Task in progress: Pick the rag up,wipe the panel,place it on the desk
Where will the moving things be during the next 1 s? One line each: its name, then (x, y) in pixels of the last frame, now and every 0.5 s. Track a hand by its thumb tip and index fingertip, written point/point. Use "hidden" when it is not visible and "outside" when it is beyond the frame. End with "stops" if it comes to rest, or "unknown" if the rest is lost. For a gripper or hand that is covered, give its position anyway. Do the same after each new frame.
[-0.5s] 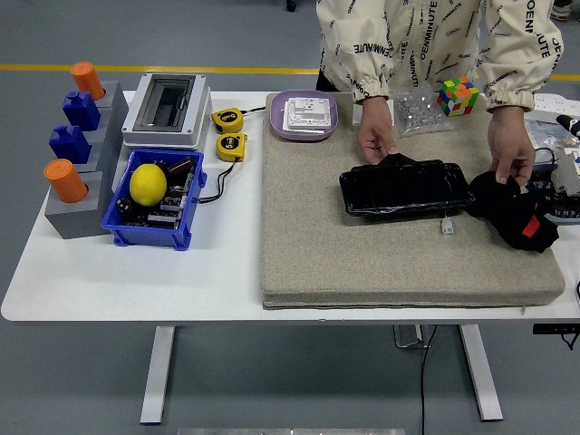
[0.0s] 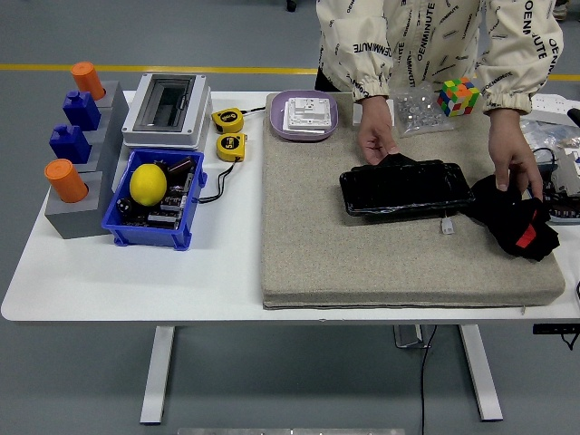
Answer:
right hand: (503, 189)/(522, 191) (477, 181)/(508, 203) (475, 166)/(506, 186)

